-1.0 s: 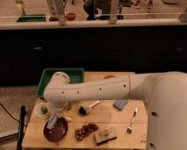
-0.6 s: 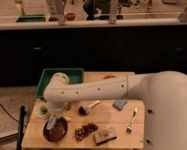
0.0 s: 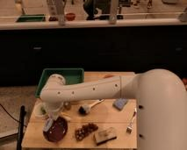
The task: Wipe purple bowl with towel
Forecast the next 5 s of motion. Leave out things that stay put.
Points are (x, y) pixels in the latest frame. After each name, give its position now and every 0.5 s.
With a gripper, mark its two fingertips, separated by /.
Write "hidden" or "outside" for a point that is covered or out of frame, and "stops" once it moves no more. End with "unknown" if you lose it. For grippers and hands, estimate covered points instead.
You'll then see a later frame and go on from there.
blue-gray towel: (48, 125) (44, 133) (43, 139) (45, 137) (48, 135) (50, 133) (46, 138) (43, 144) (50, 144) (55, 135) (50, 137)
robot's right gripper: (54, 117)/(52, 116) (49, 127)/(48, 126) (49, 132)/(47, 131) (50, 134)/(49, 133) (55, 133)/(54, 132) (56, 127)/(55, 126) (46, 129)/(45, 128) (46, 138)/(45, 138) (55, 137)/(54, 136) (60, 129)/(59, 129) (54, 125)/(53, 125)

